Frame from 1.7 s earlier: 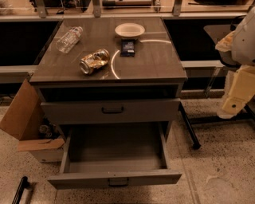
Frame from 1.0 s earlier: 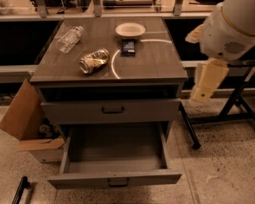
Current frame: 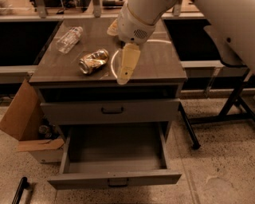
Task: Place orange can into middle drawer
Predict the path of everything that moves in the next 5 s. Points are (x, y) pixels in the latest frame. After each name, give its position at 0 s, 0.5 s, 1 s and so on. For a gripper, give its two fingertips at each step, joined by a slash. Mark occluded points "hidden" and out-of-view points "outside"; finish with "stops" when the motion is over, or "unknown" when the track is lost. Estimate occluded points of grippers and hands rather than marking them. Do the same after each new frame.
crushed orange can: (94, 61) (94, 61) (94, 61) (94, 61) (94, 61) (94, 61) (94, 62) (93, 63) (92, 64) (90, 64) (88, 69)
robot gripper: (122, 82)/(108, 32) (120, 81)/(106, 31) (116, 80)/(102, 33) (112, 79)/(96, 36) (107, 77)/(90, 38) (105, 78)/(88, 41) (101, 76)/(87, 49) (96, 74)/(87, 56) (94, 73)/(87, 56) (94, 74)/(84, 55) (91, 79)/(82, 60)

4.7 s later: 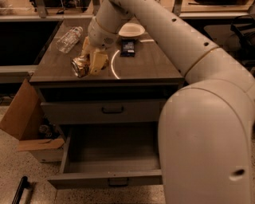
crushed orange can: (89, 64) (87, 72) (85, 80) (83, 92) (84, 110) (79, 128) (78, 134) (79, 143) (82, 151) (86, 157) (88, 159)
robot gripper: (93, 74)/(83, 55) (90, 82)/(81, 62) (86, 90)/(80, 69) (83, 103)/(79, 82) (81, 121)/(80, 100) (76, 139)/(76, 118) (74, 146)/(75, 125) (76, 154)/(77, 133) (78, 162)/(80, 142) (81, 168)/(84, 149) (83, 169)/(86, 150)

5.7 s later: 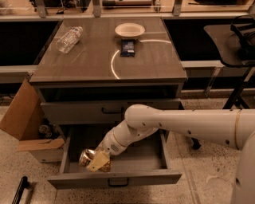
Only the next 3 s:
crushed orange can: (95, 161) (106, 159) (117, 157) (126, 154) (129, 150) (126, 149) (128, 153)
robot gripper: (90, 169)/(94, 152) (101, 166)/(105, 151) (111, 163)/(115, 150) (120, 159)/(124, 149) (123, 154)/(127, 145) (116, 156)/(123, 144) (114, 158)/(123, 145)

